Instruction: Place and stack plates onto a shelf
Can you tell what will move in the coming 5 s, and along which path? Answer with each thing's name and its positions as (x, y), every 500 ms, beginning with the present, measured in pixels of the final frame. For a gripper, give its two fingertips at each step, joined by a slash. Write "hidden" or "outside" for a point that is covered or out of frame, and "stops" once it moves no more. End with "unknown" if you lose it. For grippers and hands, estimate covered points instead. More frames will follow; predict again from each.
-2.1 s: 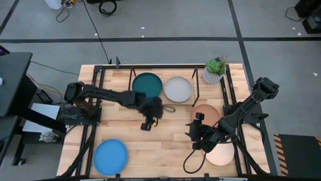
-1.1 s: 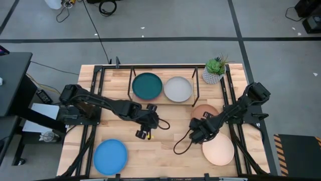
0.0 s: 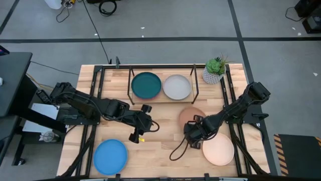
terracotta plate: (193, 120) (185, 110) (177, 99) (175, 91) (176, 86) stops
pale pink plate: (218, 149) (218, 149) (218, 149) (218, 149) (218, 149) (218, 149) (218, 149) (218, 149) (215, 150) (205, 150) (196, 146)
robot's left gripper: (153, 125)/(151, 130) (153, 125)/(151, 131) (151, 126)/(149, 132) (149, 131)/(148, 137) (149, 132)/(147, 138) (150, 130)/(148, 136) (152, 124)/(151, 129) (155, 120)/(153, 125) (156, 120)/(154, 125) (160, 130)/(157, 135) (168, 136)/(165, 140)
robot's right gripper: (192, 134)/(192, 134) (183, 133)/(183, 132) (179, 115)/(179, 114) (179, 102)/(179, 101) (180, 100)/(179, 99) (179, 101)/(179, 98) (185, 123)/(184, 120) (202, 141)/(201, 136) (208, 139)/(207, 135) (202, 134)/(202, 133) (192, 129)/(192, 129)

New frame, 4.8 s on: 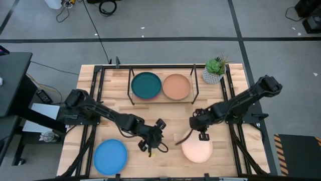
pale pink plate: (197, 146) (193, 147) (189, 147) (187, 145) (186, 142) (179, 131) (178, 105) (177, 88) stops
robot's left gripper: (163, 136)/(160, 141) (174, 136)/(171, 140) (178, 137)/(175, 139) (178, 143)/(175, 145) (176, 144)/(175, 145) (170, 133)/(169, 134) (170, 106)/(170, 108) (172, 93)/(172, 94) (174, 94)/(173, 99) (170, 111)/(169, 116) (153, 134)/(152, 140)
robot's right gripper: (197, 130)/(197, 130) (190, 130)/(190, 129) (188, 131)/(188, 131) (187, 131)/(187, 130) (185, 130)/(185, 129) (187, 120)/(187, 118) (189, 123)/(189, 120) (189, 124)/(189, 122) (189, 124)/(189, 122) (191, 126)/(191, 124) (187, 127)/(187, 125)

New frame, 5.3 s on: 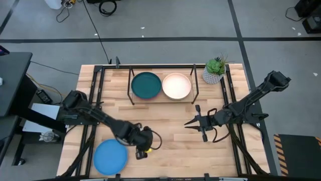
blue plate: (110, 157) (110, 157) (110, 157) (110, 157) (121, 147) (151, 123) (152, 95) (148, 84) (146, 86) stops
robot's left gripper: (145, 141)/(146, 147) (132, 149)/(136, 153) (129, 155)/(134, 158) (124, 157)/(129, 159) (131, 161)/(131, 161) (156, 140)/(156, 140) (153, 111)/(153, 111) (150, 97)/(150, 98) (149, 97)/(149, 100) (154, 99)/(155, 104) (148, 111)/(150, 116)

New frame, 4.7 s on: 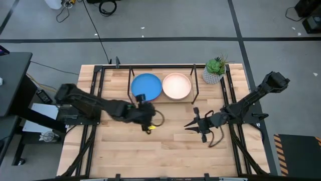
robot's left gripper: (154, 107)/(155, 112) (144, 110)/(145, 115) (139, 111)/(141, 116) (131, 113)/(132, 118) (126, 113)/(126, 118) (122, 108)/(123, 113) (123, 108)/(123, 108) (126, 109)/(126, 109) (126, 115)/(126, 116) (124, 122)/(124, 122) (124, 123)/(124, 124)
robot's right gripper: (184, 128)/(183, 126) (193, 125)/(193, 124) (195, 116)/(195, 116) (196, 113)/(196, 113) (196, 109)/(196, 109) stops

